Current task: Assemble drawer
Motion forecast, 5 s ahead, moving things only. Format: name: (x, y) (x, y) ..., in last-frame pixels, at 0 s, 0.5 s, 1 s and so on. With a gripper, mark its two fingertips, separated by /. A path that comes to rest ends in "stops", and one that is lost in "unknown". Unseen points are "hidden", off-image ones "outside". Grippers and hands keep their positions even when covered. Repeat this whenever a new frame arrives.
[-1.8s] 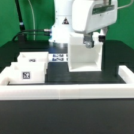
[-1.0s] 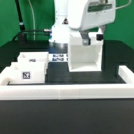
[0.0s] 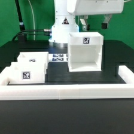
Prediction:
white drawer housing: (85, 52) (85, 52) (85, 52) (86, 52) (86, 51) (87, 52) (89, 56) (92, 61) (95, 63) (99, 62) (104, 61)
gripper: (88, 30)/(103, 29) (88, 31)/(106, 31) (92, 38)/(111, 37) (98, 38)/(104, 38) (100, 38)/(101, 38) (100, 39)/(101, 39) (105, 44)/(106, 44) (112, 49)/(113, 49) (114, 48)/(116, 48) (118, 48)/(120, 48) (114, 47)/(115, 47)

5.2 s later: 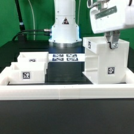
white drawer housing: (106, 61) (109, 62) (111, 64) (114, 66) stops
gripper: (113, 48)/(113, 48) (113, 48)/(113, 48) (117, 52)/(118, 52) (120, 54)/(121, 54) (119, 54)/(123, 55) (116, 54)/(127, 55) (106, 41)/(123, 38) (100, 36)/(119, 32) (75, 36)/(101, 33) (69, 36)/(94, 33) (40, 44)/(65, 43)

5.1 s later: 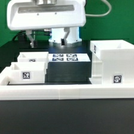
white drawer with knob: (27, 73) (27, 73) (27, 73) (27, 73) (27, 73) (27, 73) (27, 73) (29, 72) (30, 71) (32, 71) (35, 70)
gripper: (36, 47)/(60, 45) (40, 48)/(63, 46) (35, 57)/(57, 56) (32, 59)/(54, 58) (34, 62)/(55, 62) (32, 70)/(53, 71) (31, 73)/(51, 73) (42, 73)/(44, 73) (43, 73)/(44, 73) (47, 71)/(49, 71) (47, 70)/(48, 70)

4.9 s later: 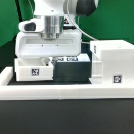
white drawer with knob: (34, 69) (41, 71) (45, 72) (52, 73) (57, 73) (59, 73) (65, 75) (66, 75) (64, 75) (58, 74) (58, 74)
gripper: (47, 70)/(49, 70) (51, 70)/(52, 70) (49, 71)/(50, 70) (50, 70)/(51, 70) (53, 69)/(53, 69) (54, 70)/(54, 69) (59, 70)/(59, 69) (60, 70)/(60, 69) (59, 70)/(59, 69) (51, 69)/(51, 69) (56, 70)/(56, 69)

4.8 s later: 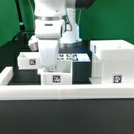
white drawer with knob: (56, 74) (59, 74) (63, 74) (72, 76) (75, 77) (76, 78) (76, 78) (79, 77) (82, 78) (83, 78) (84, 79)
gripper: (53, 69)/(53, 69) (55, 70)/(55, 69) (57, 71)/(57, 71) (62, 74)/(62, 74) (67, 76)/(67, 75) (67, 75)/(67, 75) (67, 75)/(67, 74) (69, 74)/(69, 73) (69, 74)/(69, 74) (74, 75)/(73, 74) (74, 75)/(73, 75)

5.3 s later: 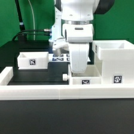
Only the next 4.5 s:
white drawer with knob: (84, 79) (85, 79) (85, 79) (87, 79) stops
gripper: (75, 75)/(75, 75) (78, 76)/(78, 75) (77, 76)/(77, 75) (78, 76)/(78, 75) (80, 76)/(80, 75) (80, 77)/(79, 74) (81, 72)/(80, 63) (66, 61)/(66, 54) (58, 69)/(59, 61) (55, 77)/(56, 68)

